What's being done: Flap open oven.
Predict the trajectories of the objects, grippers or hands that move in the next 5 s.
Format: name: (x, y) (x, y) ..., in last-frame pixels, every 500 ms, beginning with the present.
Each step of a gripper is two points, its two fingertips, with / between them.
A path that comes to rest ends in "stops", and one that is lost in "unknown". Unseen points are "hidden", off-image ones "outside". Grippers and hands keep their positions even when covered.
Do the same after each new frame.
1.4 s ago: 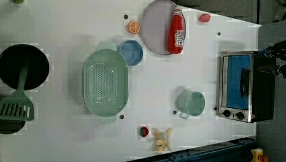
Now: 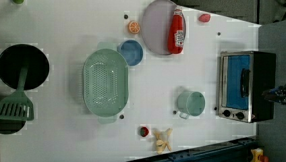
toaster oven door with blue panel: (237, 82) (237, 82) (237, 82) (237, 82) (237, 82) (236, 82) (235, 82) (229, 82) (222, 82) (215, 81) (212, 81)
robot gripper: (262, 93)/(263, 98) (270, 91)/(271, 93) (271, 83)/(272, 85) (252, 86)/(252, 88) (247, 83)/(247, 86) (245, 83)/(245, 85) (242, 82)/(242, 85) (228, 81)/(228, 84) (216, 81)/(216, 83) (206, 81)/(206, 84) (205, 75)/(205, 78)

